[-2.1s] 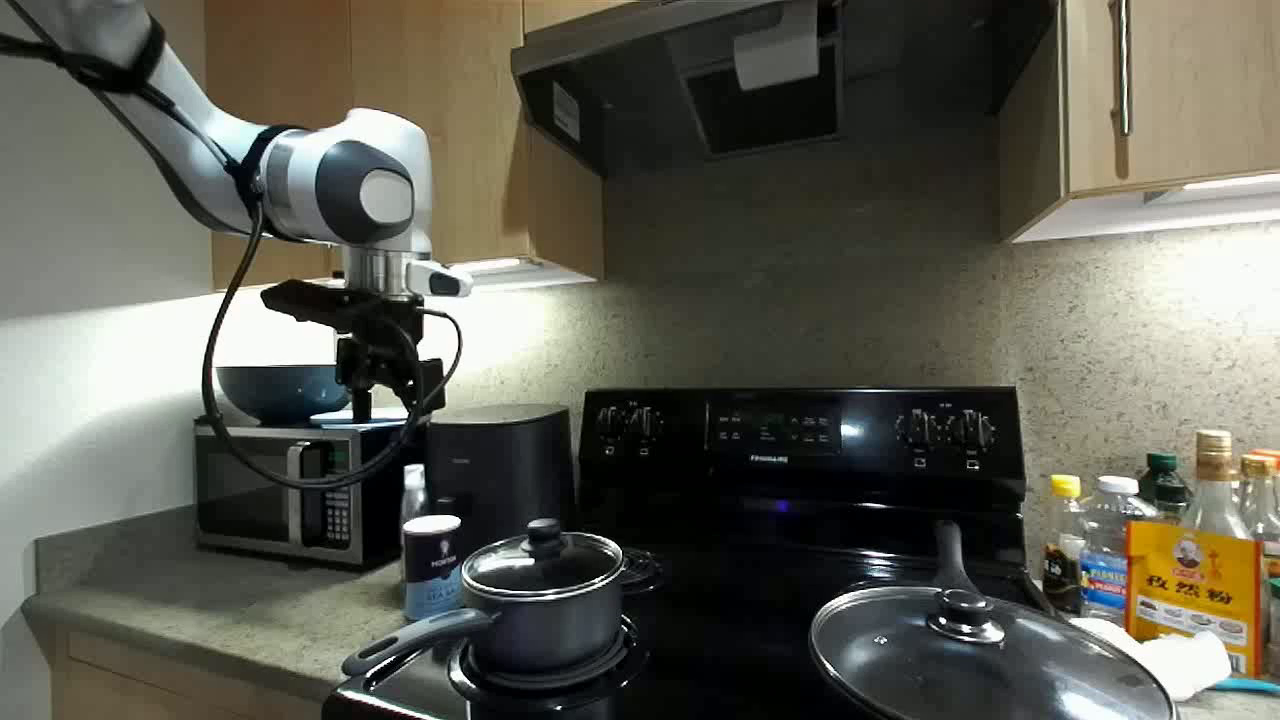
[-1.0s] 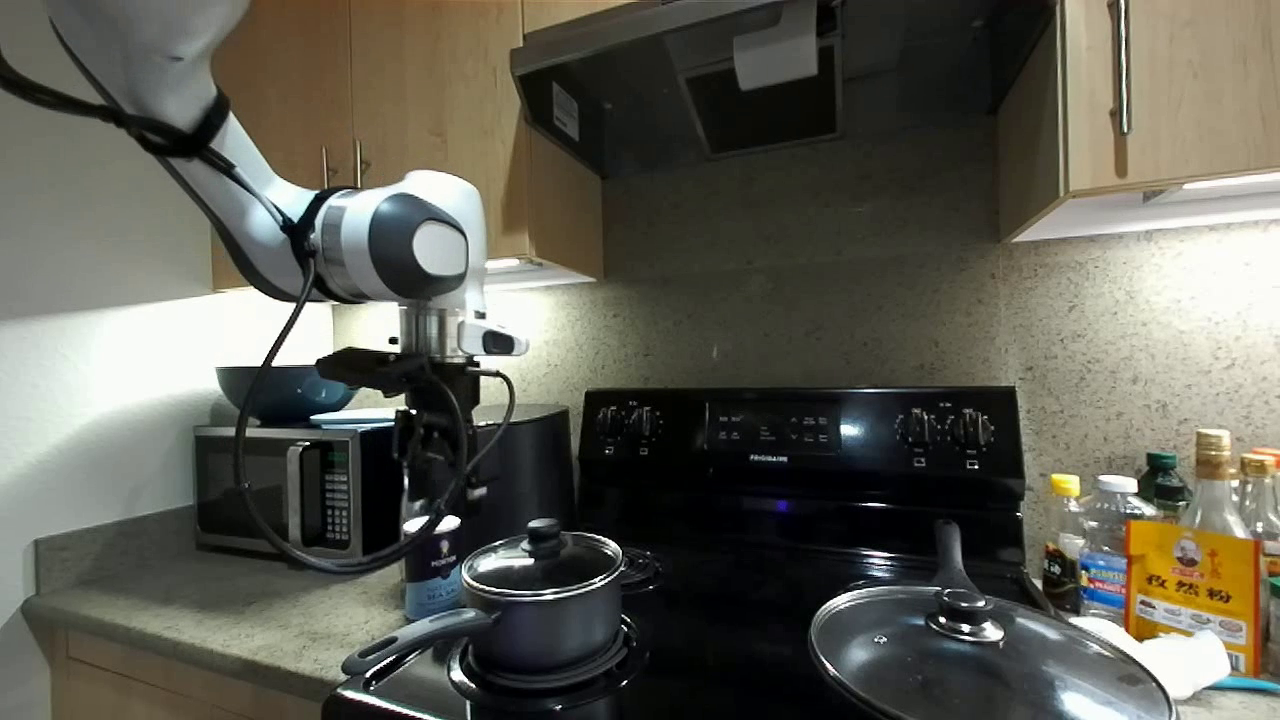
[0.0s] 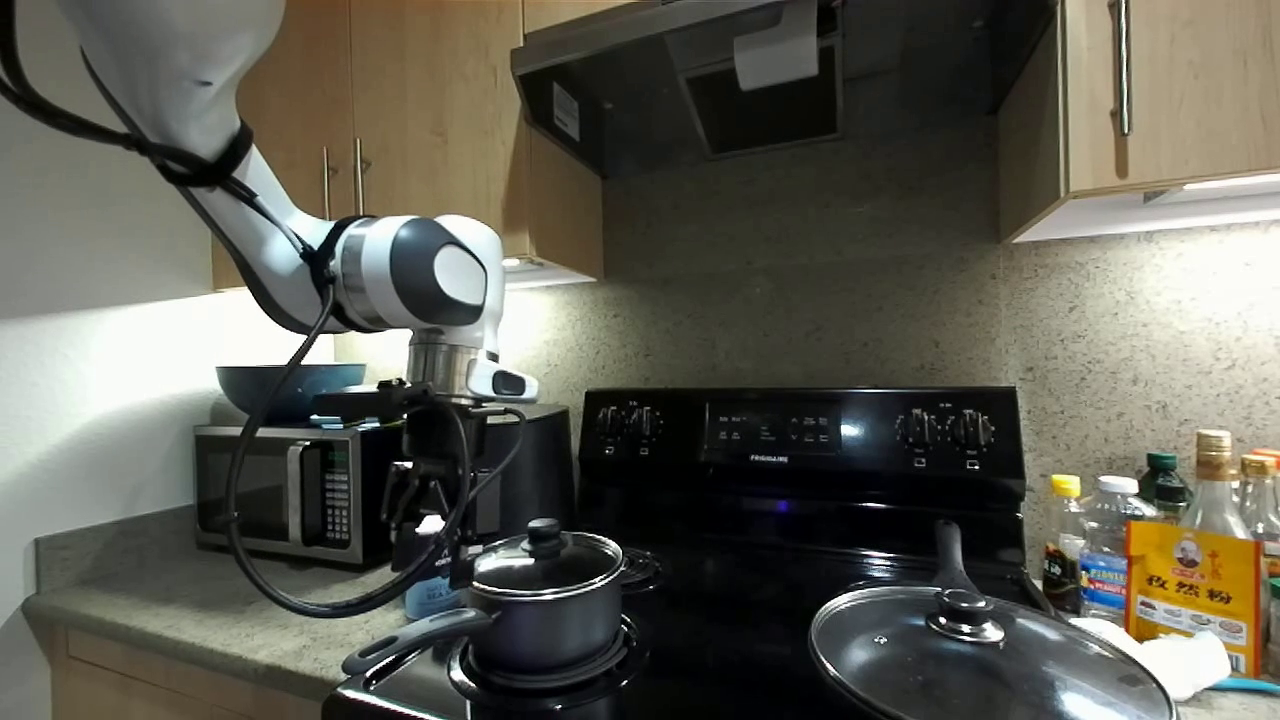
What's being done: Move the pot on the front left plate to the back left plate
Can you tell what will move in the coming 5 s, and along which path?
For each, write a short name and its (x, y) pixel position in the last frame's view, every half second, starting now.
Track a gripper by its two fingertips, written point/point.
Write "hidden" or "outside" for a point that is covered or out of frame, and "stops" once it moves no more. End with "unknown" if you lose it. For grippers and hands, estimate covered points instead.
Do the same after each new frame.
dark saucepan with glass lid: (532, 606) (532, 606) (532, 606) (533, 606) (535, 606) (537, 605) (558, 592) (565, 574) (569, 567) (591, 546) (595, 538)
gripper: (461, 588)/(408, 573) (446, 611)/(392, 596) (438, 638)/(383, 621) (440, 645)/(385, 628) (430, 651)/(395, 639) (422, 652)/(402, 645) (444, 624)/(427, 617) (463, 557)/(448, 553) (462, 560)/(448, 555) (502, 538)/(488, 535) (513, 533)/(499, 531)

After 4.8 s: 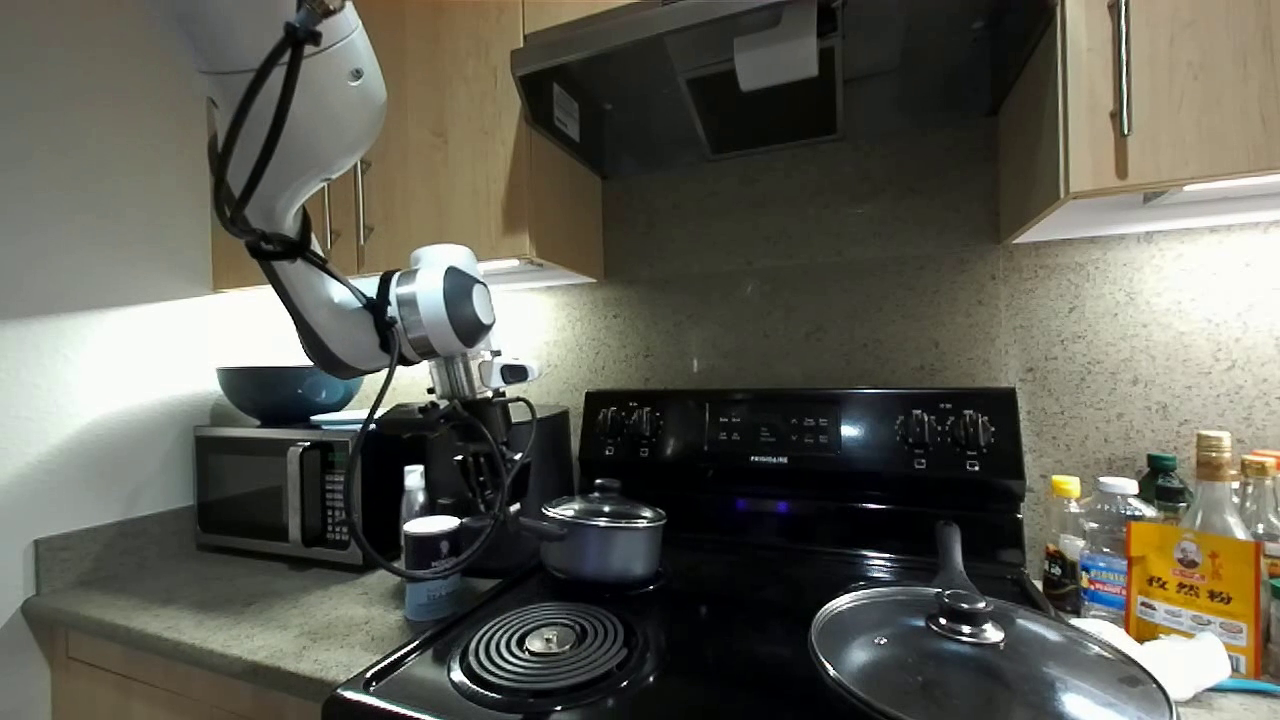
gripper: (514, 530)/(501, 528) (513, 536)/(499, 534) (510, 589)/(496, 586) (510, 587)/(496, 585) (517, 554)/(503, 551) (515, 540)/(501, 537) (536, 556)/(522, 553) (540, 558)/(526, 556) (504, 555)/(490, 553) stops

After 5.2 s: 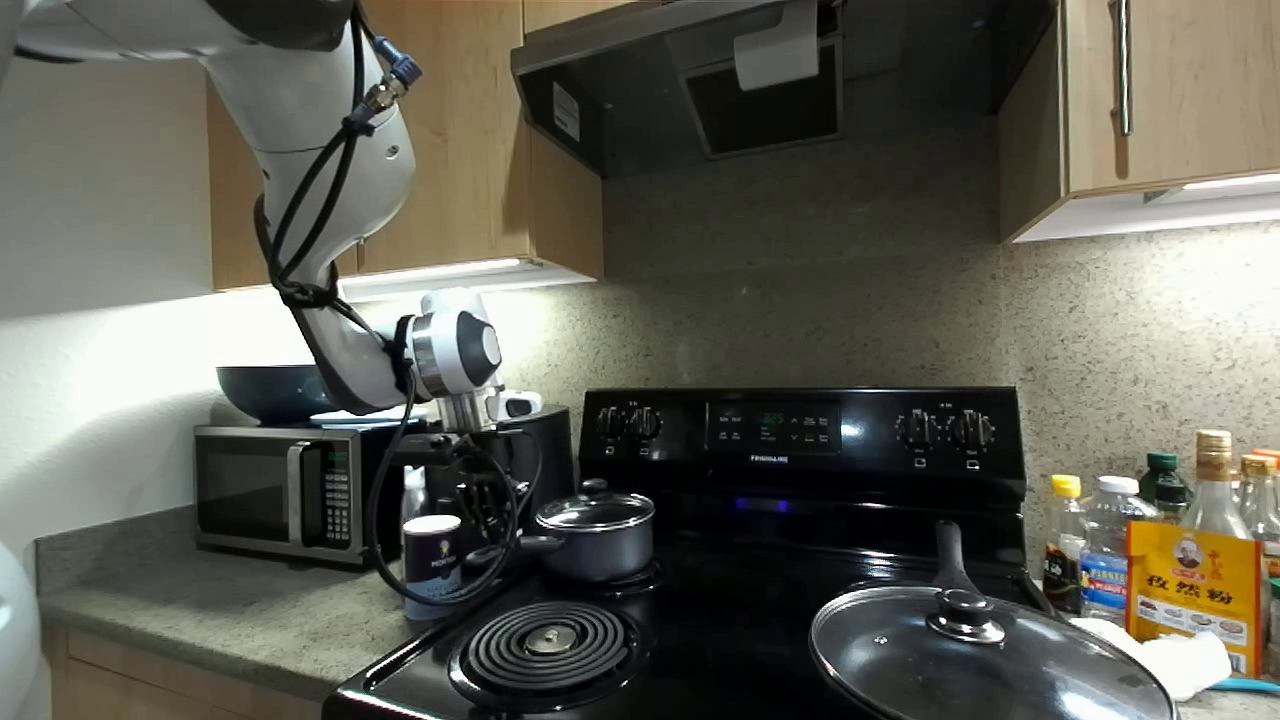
gripper: (516, 556)/(502, 553) (525, 556)/(511, 553) (525, 556)/(511, 553) (525, 556)/(511, 553) (525, 556)/(511, 554) (531, 555)/(505, 550) (537, 547)/(497, 540) (535, 524)/(496, 517) (548, 522)/(511, 514) (549, 534)/(512, 525) (535, 559)/(498, 551)

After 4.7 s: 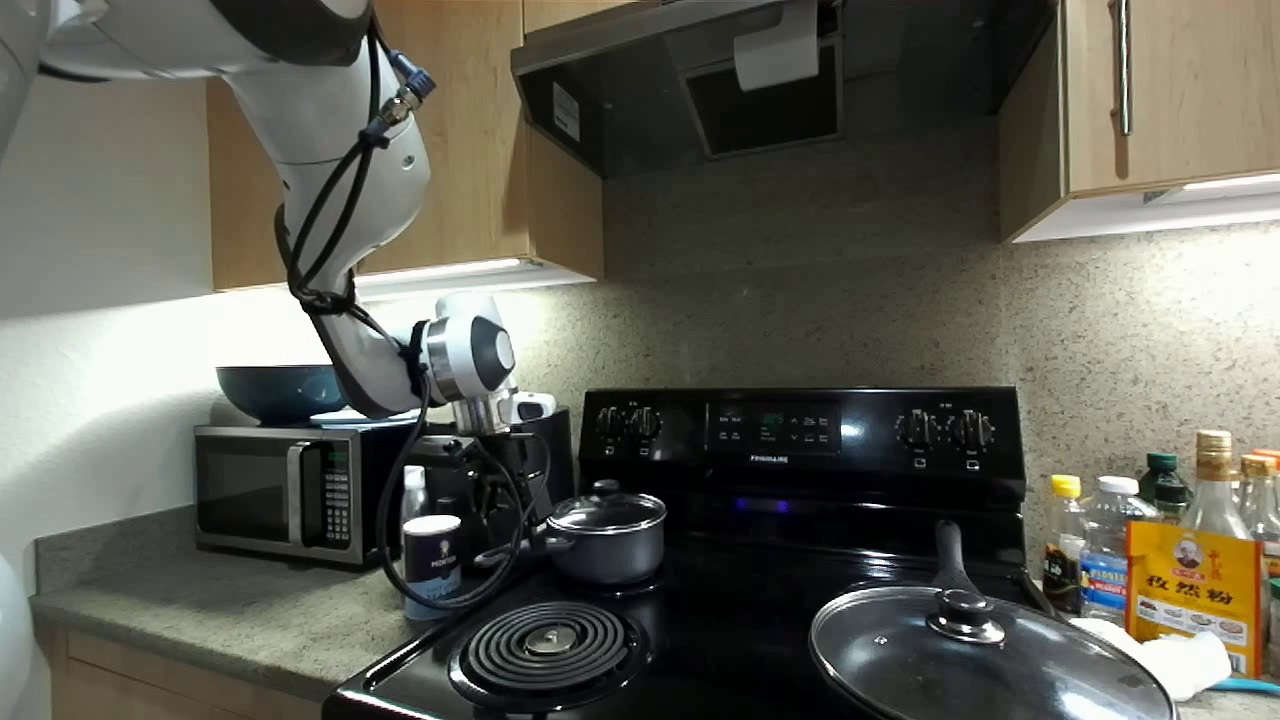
gripper: (539, 549)/(503, 541) (538, 560)/(501, 552) (559, 562)/(523, 553) (572, 569)/(541, 562) (583, 571)/(556, 564) (583, 571)/(556, 564) (611, 567)/(587, 557) (616, 567)/(592, 556) (597, 569)/(565, 560) (585, 575)/(547, 569) (585, 575)/(547, 569)

